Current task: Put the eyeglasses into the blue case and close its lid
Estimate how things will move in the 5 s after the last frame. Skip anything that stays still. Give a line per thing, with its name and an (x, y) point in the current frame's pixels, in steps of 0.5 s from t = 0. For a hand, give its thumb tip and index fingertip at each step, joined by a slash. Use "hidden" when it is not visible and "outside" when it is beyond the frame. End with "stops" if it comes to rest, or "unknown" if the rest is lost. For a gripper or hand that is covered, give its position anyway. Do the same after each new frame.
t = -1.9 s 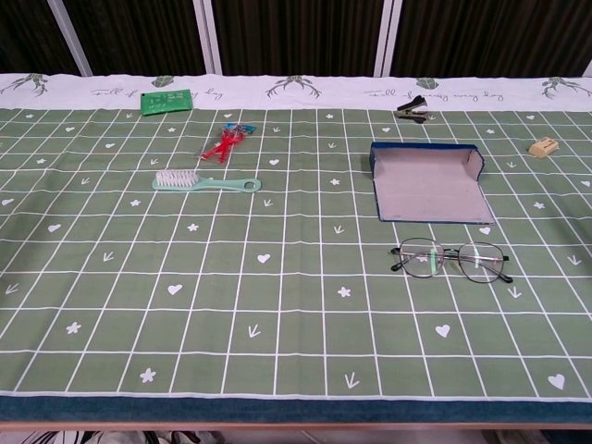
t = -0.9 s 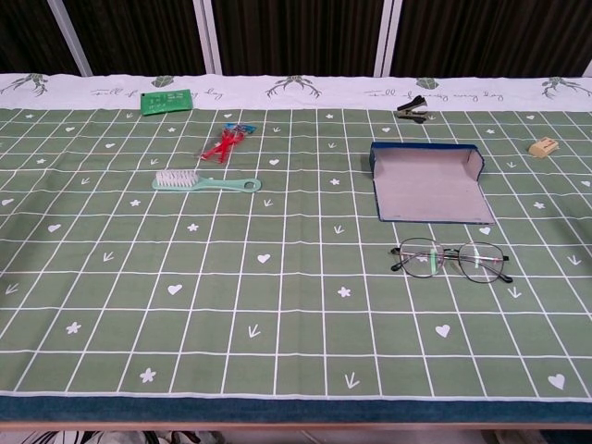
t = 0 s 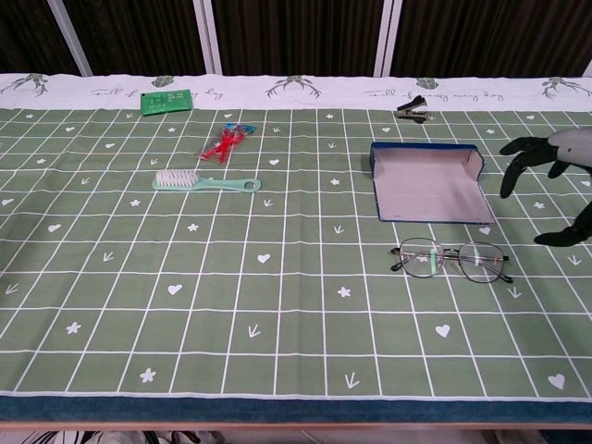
black-framed eyeglasses: (451, 260) (451, 260) (451, 260) (451, 260) (451, 260) (450, 259) (450, 259) (449, 256) (448, 228) (448, 172) (448, 159)
right robot hand: (535, 240)/(503, 196) (491, 244)/(473, 209) (466, 251)/(456, 223) (448, 255)/(445, 234) (447, 255)/(447, 241) (444, 253)/(447, 245) (444, 251)/(448, 246) (444, 248)/(448, 244) (442, 220)/(446, 216) (442, 165)/(446, 161) (442, 152)/(445, 148)

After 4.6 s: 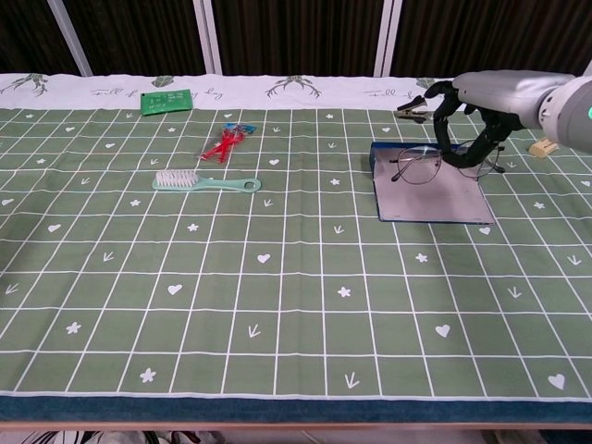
black-framed eyeglasses: (448, 163) (448, 158) (443, 162) (434, 162) (434, 164) (435, 166) (431, 167) (428, 168) (427, 169) (429, 171) (429, 174)
right robot hand: (443, 155)/(447, 152) (442, 151)/(445, 147) (438, 156)/(442, 153) (429, 155)/(433, 153) (428, 157)/(432, 154) (430, 160)/(434, 157) (427, 162)/(431, 159) (425, 163)/(428, 160) (424, 164)/(427, 161) (428, 165)/(426, 159) (436, 166)/(424, 139)

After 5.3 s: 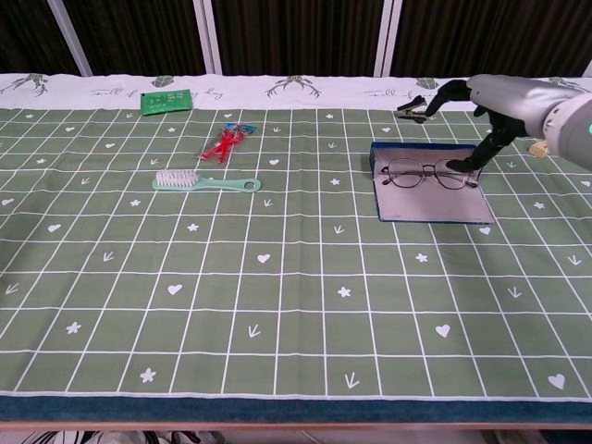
right robot hand: (447, 165)/(426, 116) (468, 198)/(441, 139) (462, 202)/(435, 149) (451, 197)/(426, 158) (454, 200)/(429, 164) (453, 203)/(428, 168) (452, 203)/(427, 169) (452, 203)/(428, 169) (451, 198)/(429, 164) (450, 192)/(430, 155) (451, 196)/(427, 140)

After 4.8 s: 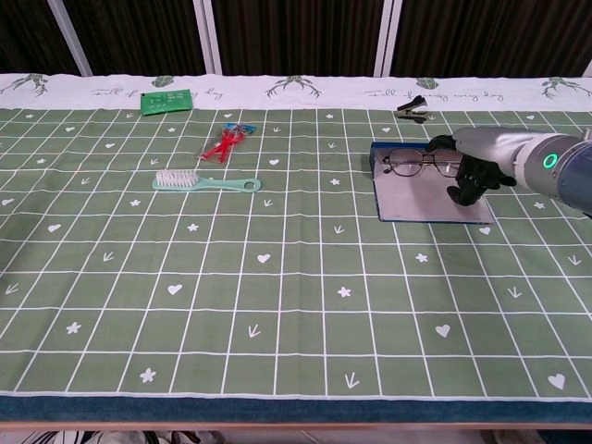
blue glasses case: (430, 182) (430, 182) (430, 182) (430, 182) (430, 182) (430, 182) (430, 182) (430, 182) (428, 175) (427, 166) (427, 159)
right robot hand: (448, 189)/(427, 151) (453, 205)/(426, 131) (449, 217)/(422, 141) (437, 222)/(411, 157) (430, 221)/(410, 168) (431, 223)/(412, 172) (435, 226)/(414, 176) (435, 226)/(416, 178) (434, 212)/(418, 177) (437, 194)/(421, 164) (436, 176)/(422, 147)

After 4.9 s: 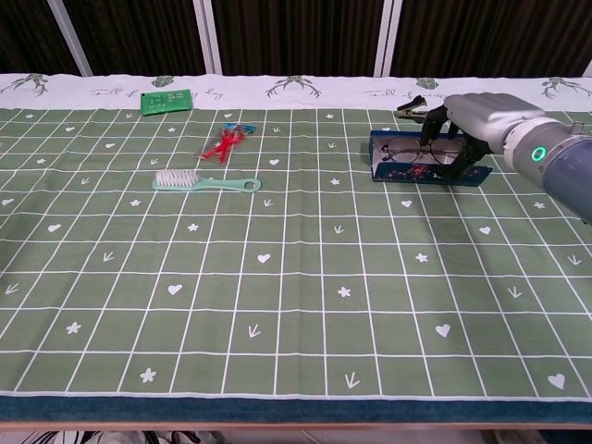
black-framed eyeglasses: (426, 152) (426, 152) (426, 152) (426, 152) (426, 163) (428, 179) (427, 182) (423, 179) (424, 178) (423, 177) hidden
blue glasses case: (427, 159) (427, 159) (427, 159) (427, 160) (430, 170) (437, 183) (436, 184) (431, 178) (432, 172) (428, 170) (424, 171)
right robot hand: (438, 177)/(422, 145) (428, 172)/(421, 155) (424, 171)/(424, 161) (423, 173)/(424, 165) (430, 183)/(431, 175) (441, 189)/(441, 179) (435, 181)/(435, 168) (428, 166)/(428, 154) (427, 157)/(427, 144) (422, 156)/(421, 143) (416, 157)/(414, 145)

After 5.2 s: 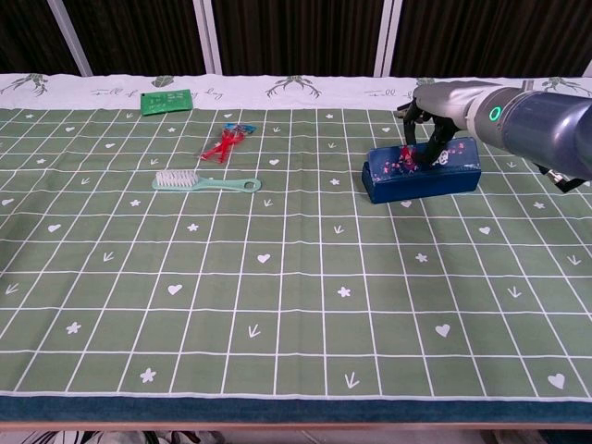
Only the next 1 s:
right robot hand: (413, 157)/(411, 145) (400, 158)/(381, 128) (421, 150)/(398, 112)

